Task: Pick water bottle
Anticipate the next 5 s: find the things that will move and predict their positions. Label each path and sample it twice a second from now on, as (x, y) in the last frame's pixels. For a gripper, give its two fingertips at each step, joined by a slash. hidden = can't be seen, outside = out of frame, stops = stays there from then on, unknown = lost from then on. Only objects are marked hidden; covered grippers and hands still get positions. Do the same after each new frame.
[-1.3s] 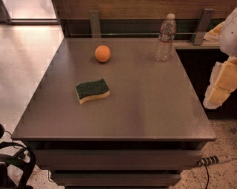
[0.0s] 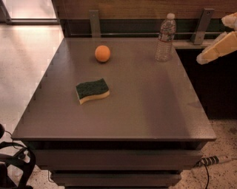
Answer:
robot gripper: (199, 60)/(223, 20) (197, 57)/(224, 20) (195, 54)/(226, 21) (185, 48)/(214, 20) (175, 42)/(203, 19) (167, 44)/(194, 23) (160, 45)/(186, 26) (157, 44)/(176, 29) (157, 40)/(166, 32) (156, 39)/(164, 32) (155, 39)/(162, 32)

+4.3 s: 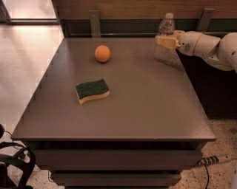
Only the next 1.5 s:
clear plastic water bottle: (165, 38) (163, 38) (159, 33) (154, 25)
robot gripper: (156, 39)/(164, 32) (155, 39)/(163, 32) (151, 34)/(159, 27) (146, 26)/(153, 18)

